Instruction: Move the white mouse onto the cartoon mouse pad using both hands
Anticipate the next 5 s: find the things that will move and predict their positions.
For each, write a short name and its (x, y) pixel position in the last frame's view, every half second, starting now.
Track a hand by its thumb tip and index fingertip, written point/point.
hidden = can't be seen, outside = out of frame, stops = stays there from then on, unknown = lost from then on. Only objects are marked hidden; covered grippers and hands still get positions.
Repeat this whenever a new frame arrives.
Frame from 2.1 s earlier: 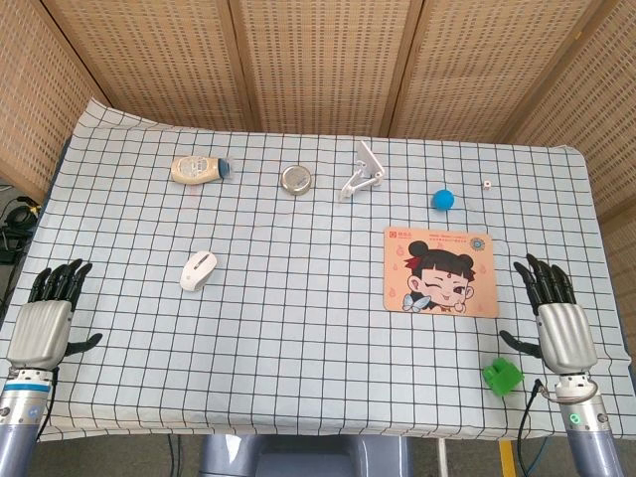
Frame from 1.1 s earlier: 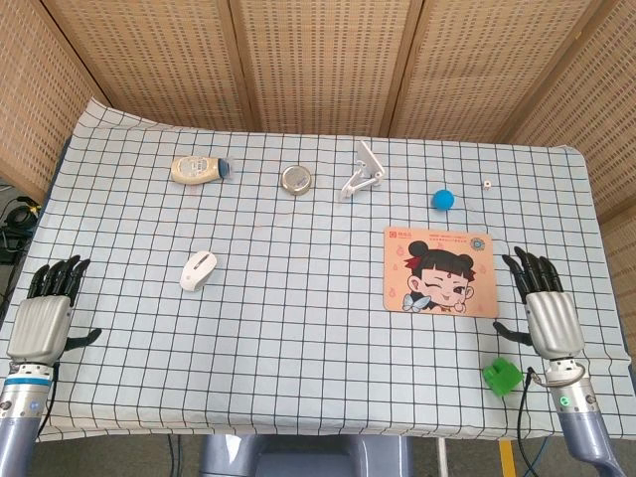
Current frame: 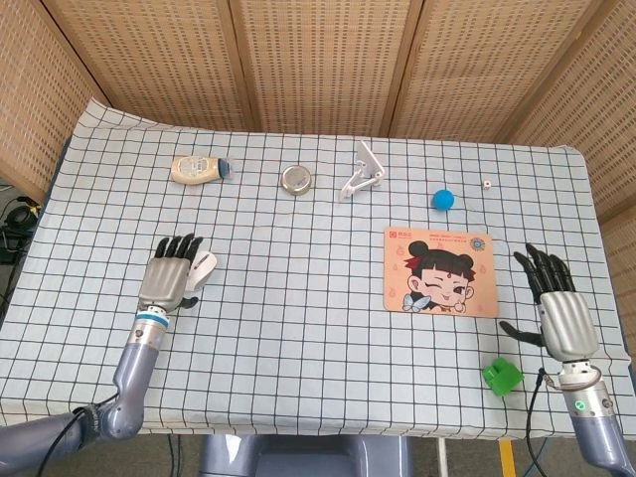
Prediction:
white computer mouse: (199, 270) (199, 271) (199, 266) (198, 262) (197, 261) (197, 261) (197, 261) (199, 261) (211, 260) (252, 264) (306, 277)
left robot hand: (197, 299)/(202, 238) (201, 291)/(208, 236) (195, 285)/(202, 231) (187, 281)/(191, 231) (179, 280)/(182, 236) (189, 281)/(192, 241) (191, 281)/(193, 242) (193, 281)/(197, 244) (203, 279)/(209, 243) (242, 284)/(251, 247) (295, 297)/(307, 260)
right robot hand: (501, 323)/(515, 253) (502, 323)/(518, 253) (502, 325)/(517, 255) (501, 327)/(515, 256) (499, 329)/(513, 257) (500, 328)/(515, 257) (500, 328)/(516, 257) (499, 329)/(515, 257) (499, 329)/(515, 257) (506, 326)/(525, 254) (516, 320)/(542, 247)

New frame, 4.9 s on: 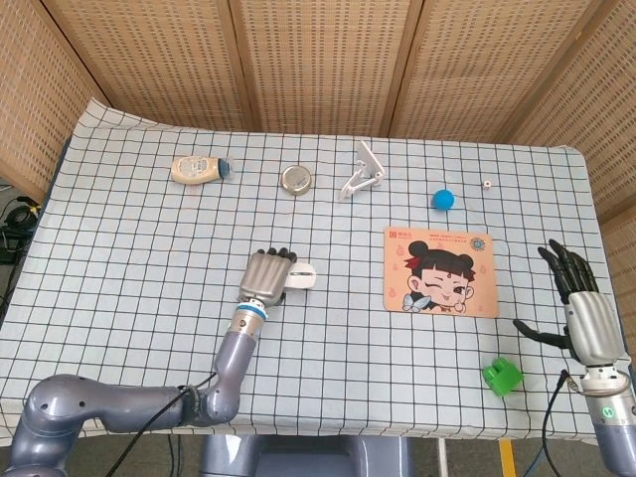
white computer mouse: (294, 275) (337, 283) (354, 296) (359, 305) stops
left robot hand: (283, 295)/(295, 258) (326, 302)/(340, 264) (342, 316)/(357, 277) (348, 323)/(362, 283) (319, 315)/(334, 268) (220, 301)/(232, 249) (145, 317)/(144, 259) (128, 311)/(118, 249) stops
right robot hand: (514, 321)/(539, 248) (524, 316)/(553, 243) (526, 316)/(556, 242) (527, 316)/(556, 243) (525, 316)/(555, 243) (518, 315)/(542, 244) (480, 314)/(488, 252) (401, 325)/(396, 265) (360, 333)/(353, 283) (353, 330)/(348, 283) (356, 326)/(351, 285)

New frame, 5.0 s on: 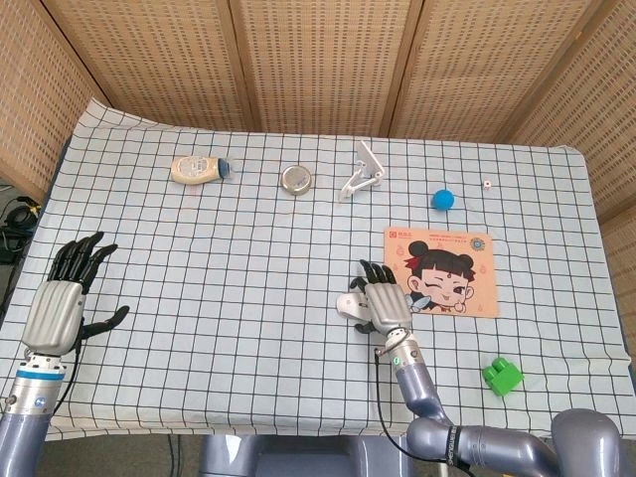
white computer mouse: (360, 307) (360, 309) (373, 297) (420, 278) (438, 277) (435, 279) stops
left robot hand: (127, 307)/(116, 246) (130, 309)/(120, 248) (131, 309)/(122, 248) (137, 314)/(130, 254) (144, 317)/(139, 258) (146, 317)/(143, 259) (147, 317)/(143, 260) (147, 317)/(144, 260) (148, 318)/(145, 261) (142, 314)/(137, 257) (130, 319)/(124, 255)
right robot hand: (356, 326)/(351, 285) (356, 324)/(353, 292) (371, 313)/(365, 279) (407, 296)/(403, 261) (424, 299)/(417, 266) (411, 304)/(407, 284) (409, 302)/(403, 283) (409, 302)/(405, 277) (411, 301)/(400, 265) (427, 300)/(406, 252) (465, 304)/(454, 244)

